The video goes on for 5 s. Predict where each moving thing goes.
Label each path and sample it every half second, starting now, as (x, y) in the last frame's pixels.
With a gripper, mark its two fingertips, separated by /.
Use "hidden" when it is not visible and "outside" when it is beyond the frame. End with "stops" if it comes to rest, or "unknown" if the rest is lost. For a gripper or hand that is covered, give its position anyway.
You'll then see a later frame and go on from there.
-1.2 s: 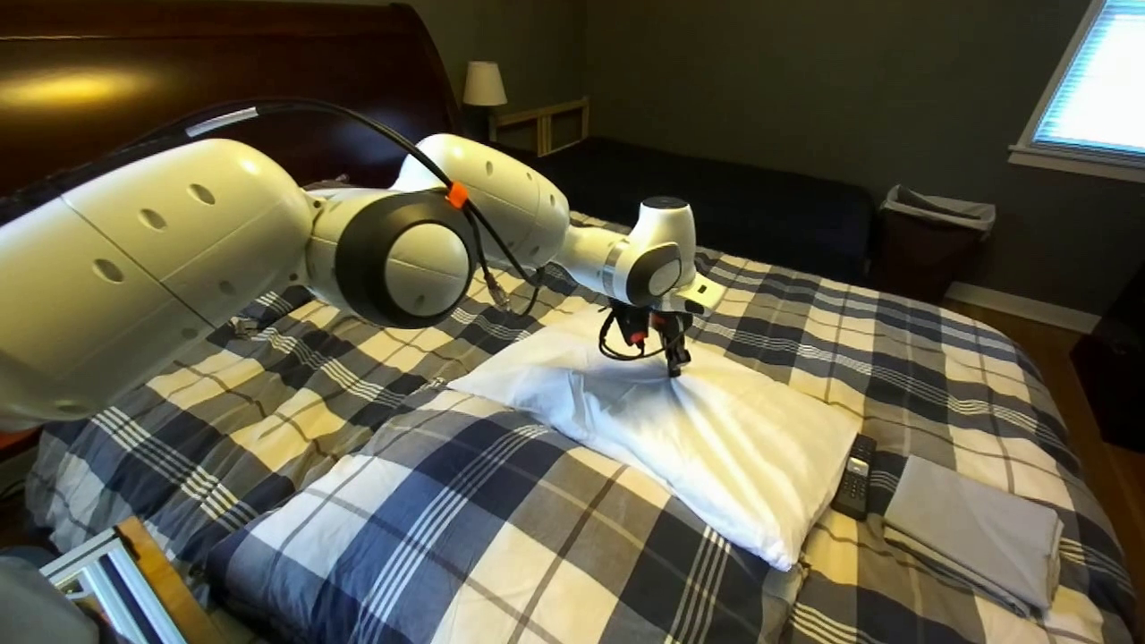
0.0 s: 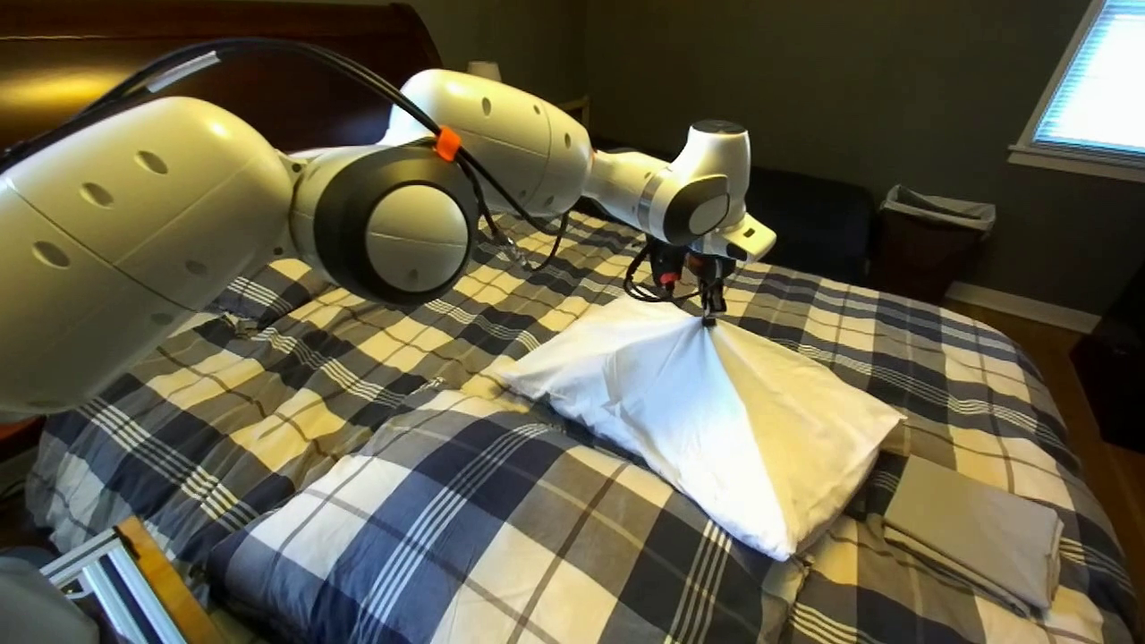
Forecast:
white pillow: (709, 408) (738, 384) (742, 353) (737, 338) (733, 335) (703, 358) (687, 389) (655, 407) (638, 427) (615, 432) (601, 438)
gripper: (710, 326)/(710, 325) (731, 295)/(731, 294) (738, 255)/(738, 255) (731, 230)/(730, 229) (714, 218)/(714, 217) (691, 218)/(691, 217) (661, 241)/(661, 240) (631, 245)/(631, 244) (620, 263)/(620, 261) (599, 264)/(599, 262) (585, 259)/(585, 257)

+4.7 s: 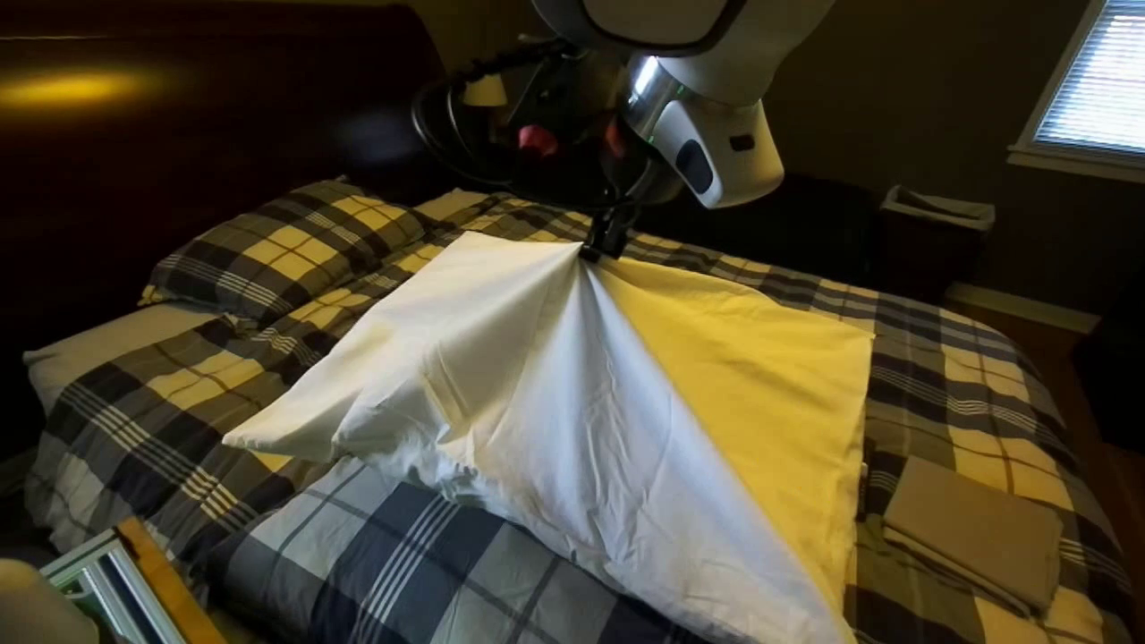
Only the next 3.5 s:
white pillow: (598, 429) (605, 445) (612, 461) (618, 474) (607, 485) (569, 517) stops
gripper: (589, 261)/(590, 259) (580, 261)/(581, 259) (582, 277)/(583, 276) (585, 291)/(585, 290) (589, 297)/(590, 286) (594, 284)/(601, 239) (611, 298)/(613, 239) (616, 308)/(610, 258)

